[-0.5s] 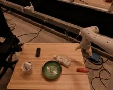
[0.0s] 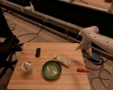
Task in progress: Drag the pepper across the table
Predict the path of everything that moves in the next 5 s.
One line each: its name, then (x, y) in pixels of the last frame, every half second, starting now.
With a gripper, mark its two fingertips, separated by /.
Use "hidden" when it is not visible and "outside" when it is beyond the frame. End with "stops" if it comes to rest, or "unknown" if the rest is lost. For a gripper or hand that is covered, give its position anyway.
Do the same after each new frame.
robot's right gripper: (89, 56)/(77, 51) (89, 56)/(77, 51) (89, 56)/(77, 51) (89, 56)/(77, 51) (89, 56)/(77, 51) (86, 61)/(74, 56) (85, 66)/(74, 58) (87, 69)/(77, 60) (87, 69)/(77, 60) (88, 72)/(79, 63) (88, 75)/(79, 65)

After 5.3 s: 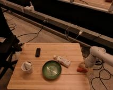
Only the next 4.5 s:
red pepper: (82, 70) (82, 71) (82, 71) (80, 70) (78, 68) (76, 66) (72, 62) (68, 59) (64, 55) (61, 53)
white plastic bottle: (63, 61) (63, 61) (63, 61) (63, 61) (63, 61) (62, 61) (62, 61) (58, 59) (54, 57) (50, 56)
robot's right gripper: (88, 76)/(80, 66) (85, 74)/(82, 70) (83, 72)/(83, 71) (81, 71)/(81, 70) (79, 68)/(78, 68) (76, 65)/(75, 65) (72, 62)/(72, 61) (69, 60)/(68, 59) (64, 57)/(64, 56) (61, 53)/(60, 53)

